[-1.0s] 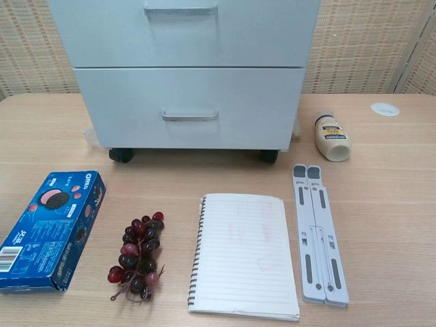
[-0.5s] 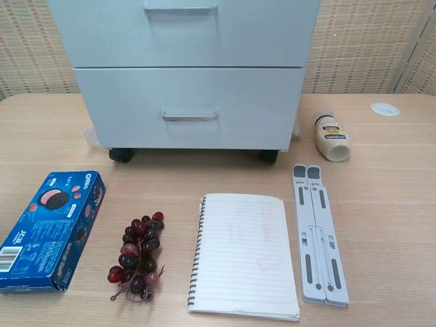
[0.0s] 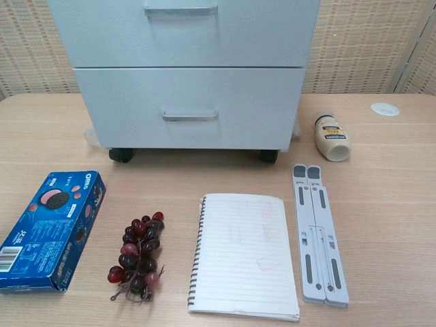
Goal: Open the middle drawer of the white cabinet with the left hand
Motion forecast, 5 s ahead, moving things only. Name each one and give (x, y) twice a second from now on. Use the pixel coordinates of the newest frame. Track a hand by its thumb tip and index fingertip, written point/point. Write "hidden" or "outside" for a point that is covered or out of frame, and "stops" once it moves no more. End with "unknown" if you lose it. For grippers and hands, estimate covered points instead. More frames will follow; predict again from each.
white cabinet drawer with handle: (186, 29) (186, 29) (186, 29) (186, 29) (186, 29) (186, 29) (184, 33) (182, 36) (181, 38) (180, 40) (178, 44)
left robot hand: outside (24, 53)/(75, 32) (90, 25)/(138, 7) (133, 8)/(175, 1) (146, 11)/(183, 4) (151, 16)/(185, 10) (147, 20)/(184, 14) (142, 23)/(182, 18) (133, 26)/(176, 20) (123, 29)/(170, 23) (119, 32)/(168, 28)

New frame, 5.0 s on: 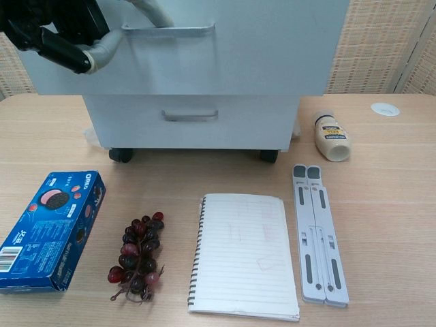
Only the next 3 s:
left robot hand: (119, 32)/(168, 28) (113, 36)/(166, 32) (105, 33)/(162, 30) (82, 9)/(134, 16) (31, 0)/(50, 42) outside outside

